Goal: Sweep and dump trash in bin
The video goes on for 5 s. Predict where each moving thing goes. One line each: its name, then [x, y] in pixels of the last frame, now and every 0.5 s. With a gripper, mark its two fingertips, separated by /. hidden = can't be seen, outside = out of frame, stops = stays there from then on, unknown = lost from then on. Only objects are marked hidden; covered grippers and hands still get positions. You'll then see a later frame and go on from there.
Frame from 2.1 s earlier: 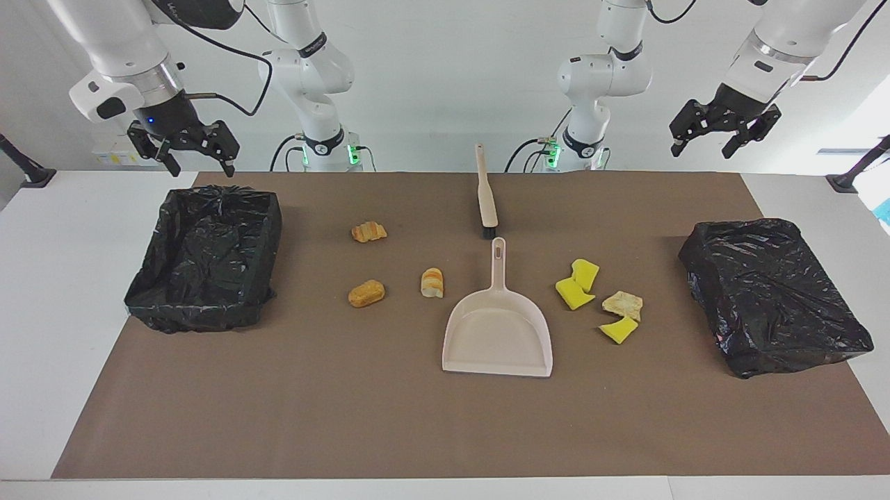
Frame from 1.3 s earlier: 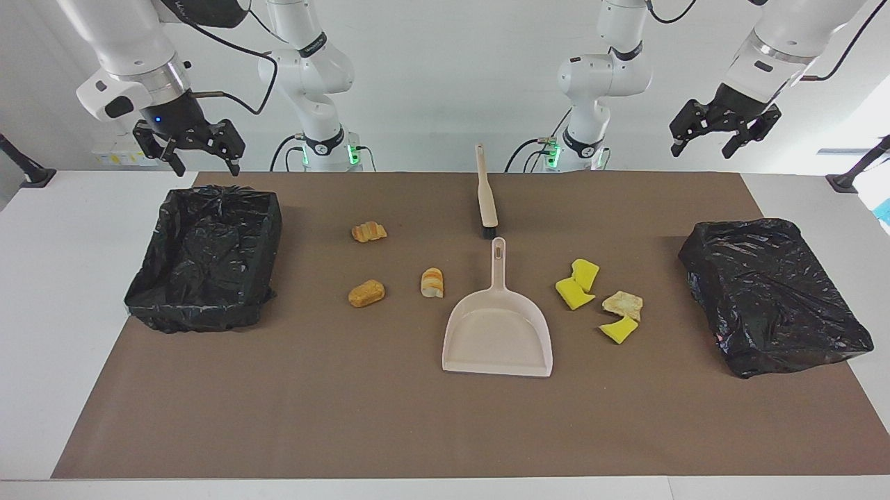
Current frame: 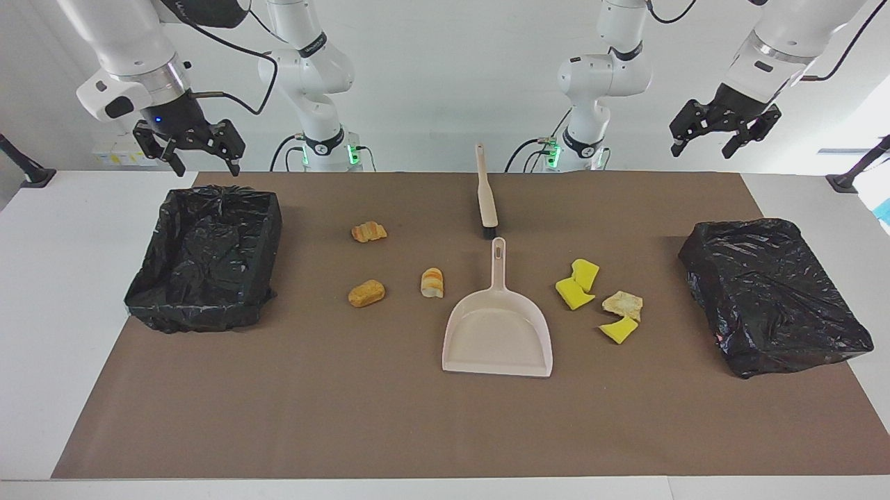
robot's right gripper: [184, 173]/[235, 173] [184, 173]/[235, 173] [184, 173]/[235, 173] [184, 173]/[235, 173] [184, 173]/[235, 173] [184, 173]/[235, 173] [194, 173]/[245, 172] [242, 193]/[292, 182] [299, 218]/[340, 200] [371, 240]/[407, 219] [430, 240]/[466, 224]

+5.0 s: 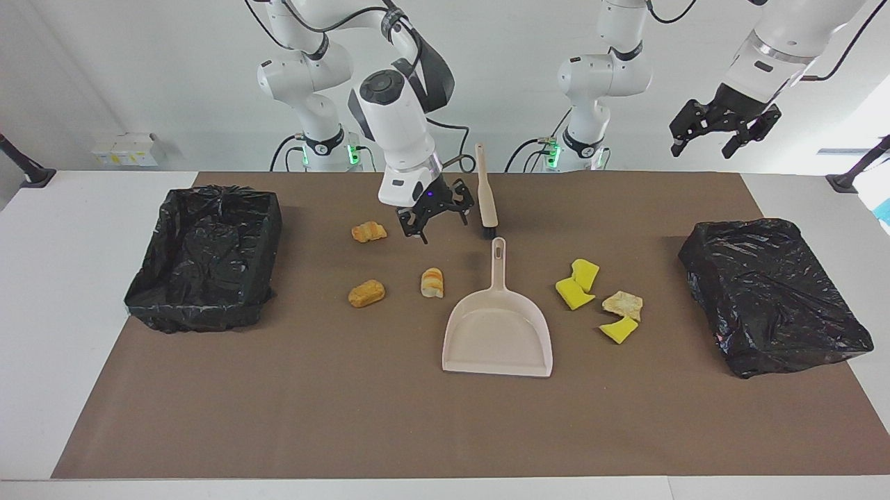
beige dustpan: [498, 326] [498, 326] [498, 326] [498, 326] [498, 326] [498, 326] [498, 326] [502, 324] [472, 324] [449, 326] [443, 331]
robot's right gripper: [427, 241]/[463, 224] [445, 221]/[483, 212] [457, 222]/[495, 220] [483, 264]/[520, 264] [489, 264]/[523, 263] [489, 267]/[515, 266] [488, 265]/[510, 264] [490, 258]/[504, 258] [442, 254]/[456, 251] [396, 265]/[408, 258] [365, 299]/[373, 288]

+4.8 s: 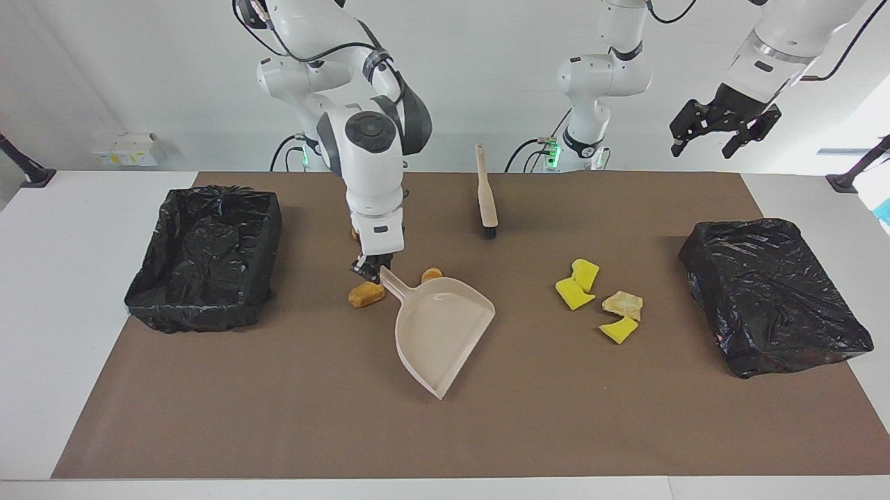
beige dustpan: [439, 328] [449, 337] [448, 332] [410, 318] [416, 299] [436, 287] [432, 286] [433, 281] stops
robot's left gripper: [678, 153]/[726, 154] [678, 153]/[726, 154] [678, 153]/[726, 154] [678, 153]/[726, 154] [677, 153]/[724, 154] [599, 152]/[644, 155] [509, 153]/[547, 155] [483, 163]/[517, 168] [467, 174]/[498, 178] [464, 168]/[490, 172] [486, 170]/[495, 171]
robot's right gripper: [375, 283]/[384, 273] [381, 306]/[387, 295] [380, 309]/[385, 297] [332, 302]/[336, 289] [339, 296]/[340, 284] [376, 287]/[373, 276] stops

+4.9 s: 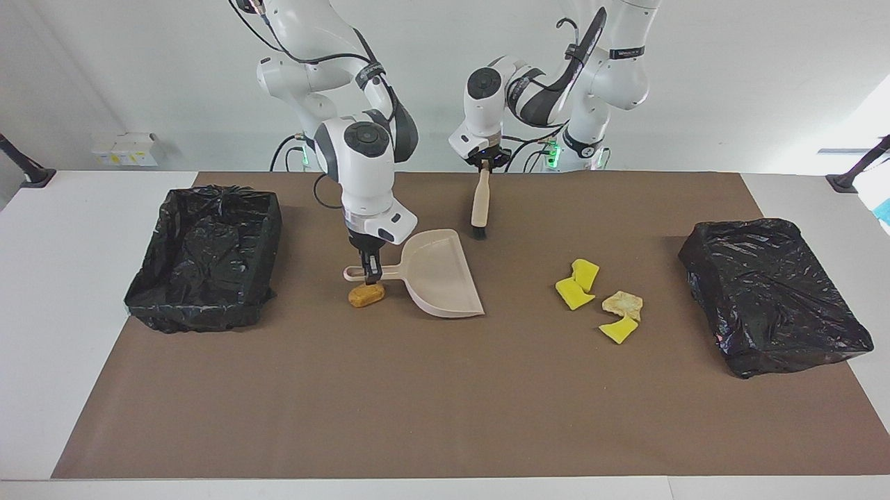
beige dustpan: [431, 274] [449, 277] [467, 278] [473, 278] [477, 278] [486, 279] [491, 279] [489, 278] [480, 275] stops
beige hand brush: [481, 196] [545, 210] [622, 231] [647, 266] [657, 294] [595, 274] [553, 259] [575, 248] [588, 229] [557, 235] [523, 243]
yellow sponge piece: [585, 274] [585, 274] [585, 274] [585, 274] [585, 274] [556, 261] [536, 253] [538, 256] [542, 258] [529, 253] [496, 253]
yellow sponge piece: [573, 293] [573, 293] [573, 293] [573, 293] [573, 293] [526, 279] [497, 269] [495, 265] [484, 261] [483, 260] [476, 264]
yellow sponge piece: [619, 329] [619, 329] [619, 329] [619, 329] [619, 329] [586, 328] [566, 328] stops
pale croissant piece: [623, 304] [623, 304] [623, 304] [623, 304] [623, 304] [572, 297] [539, 293] [549, 292] [560, 296] stops
robot's left gripper: [479, 171]/[488, 172] [514, 169]/[523, 169] [601, 195]/[612, 193] [661, 245]/[672, 243] [643, 258]/[654, 258] [586, 243]/[596, 243] [533, 226]/[543, 226] [553, 214]/[562, 213] [578, 192]/[586, 190] [539, 208]/[548, 206] [510, 212]/[520, 212]
robot's right gripper: [371, 283]/[368, 272] [387, 275]/[386, 264] [408, 269]/[408, 259] [413, 272]/[412, 262] [417, 275]/[416, 265] [426, 279]/[425, 269] [428, 283]/[428, 273] [427, 285]/[426, 275] [417, 280]/[415, 270] stops

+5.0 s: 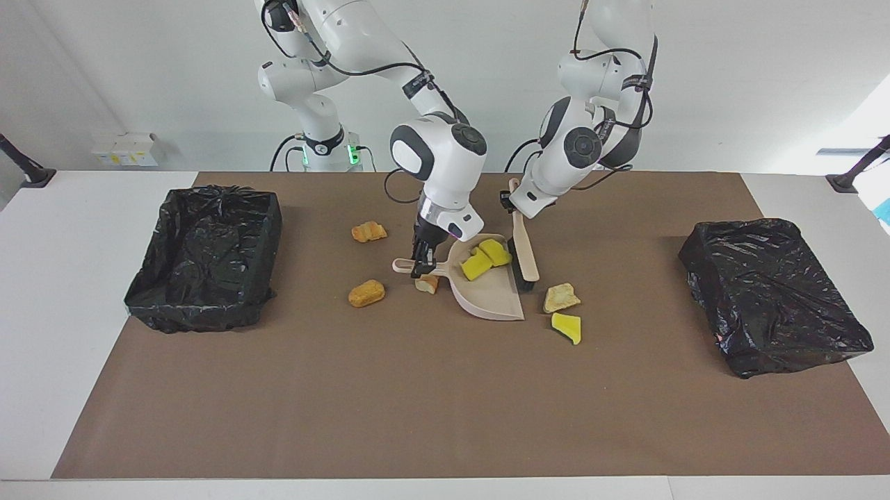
beige dustpan: [478, 276] [474, 278] [467, 283] [463, 286] [463, 286] [464, 289] [462, 298] [446, 298] [430, 294] [404, 294] [342, 279]
beige hand brush: [521, 243] [559, 247] [594, 275] [589, 290] [537, 279] [515, 266] [546, 248] [561, 232] [557, 217] [508, 218] [494, 219]
yellow sponge piece: [494, 253] [492, 255] [489, 262] [487, 265] [479, 263] [467, 266] [465, 276] [448, 274] [431, 269] [407, 269] [346, 253]
yellow sponge piece: [476, 264] [470, 267] [465, 271] [463, 274] [458, 276] [454, 284] [454, 294] [436, 293] [419, 289] [394, 290] [332, 276]
yellow sponge piece: [566, 328] [566, 328] [566, 328] [554, 325] [513, 311] [486, 306] [487, 315] [469, 317] [451, 315] [429, 314] [370, 296]
pale croissant piece: [560, 297] [560, 297] [560, 297] [552, 296] [516, 285] [488, 279] [488, 288] [471, 289] [454, 286] [432, 285] [371, 268]
robot's left gripper: [510, 211]/[519, 211] [547, 212]/[557, 213] [616, 245]/[627, 246] [586, 257]/[597, 257] [529, 244]/[539, 246] [502, 229]/[512, 230] [538, 213]/[547, 215] [571, 176]/[582, 176] [545, 180]/[556, 181] [495, 186]/[505, 187] [486, 188]/[495, 188]
robot's right gripper: [415, 277]/[414, 267] [412, 278]/[411, 268] [401, 275]/[402, 265] [400, 275]/[402, 265] [400, 275]/[402, 265] [400, 277]/[402, 267] [399, 286]/[401, 276] [393, 284]/[396, 274] [365, 270]/[368, 259] [340, 278]/[343, 266] [273, 266]/[276, 253]

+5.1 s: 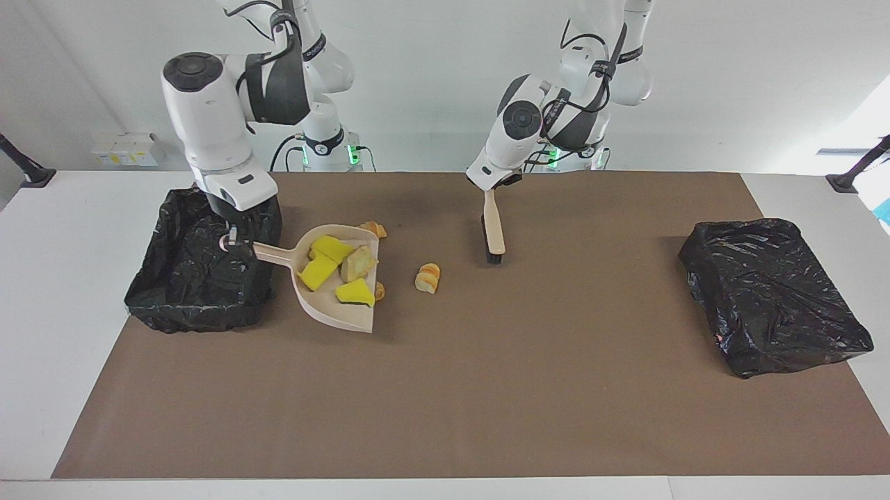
beige dustpan: [328, 275] [252, 249] [188, 228] [170, 228] [161, 210] [162, 205] [205, 231] [260, 265] [347, 295] [435, 313] [472, 341]
yellow sponge piece: [332, 249] [255, 225] [196, 205] [198, 214] [209, 226] [211, 226] hidden [211, 225] stops
yellow sponge piece: [317, 272] [241, 249] [181, 227] [181, 236] [198, 242] [200, 252] hidden [193, 257] stops
yellow sponge piece: [356, 292] [279, 267] [216, 249] [201, 262] [208, 267] [204, 269] hidden [202, 269] stops
pale croissant piece: [357, 264] [282, 240] [222, 222] [233, 238] [240, 254] [239, 258] hidden hidden [239, 258] stops
robot's left gripper: [482, 188]/[492, 188] [478, 191]/[487, 192] [470, 192]/[498, 193] [497, 214]/[530, 210] [579, 236]/[614, 234] [651, 223]/[693, 225] [668, 202]/[714, 204] [680, 183]/[728, 185] stops
robot's right gripper: [254, 261]/[257, 248] [160, 238]/[164, 226] [93, 209]/[97, 197] [84, 200]/[90, 187] [82, 177]/[88, 164] [76, 158]/[82, 145] [126, 177]/[138, 167] [203, 201]/[219, 193] [308, 221]/[324, 217] [417, 241]/[432, 240] [473, 269]/[487, 271]

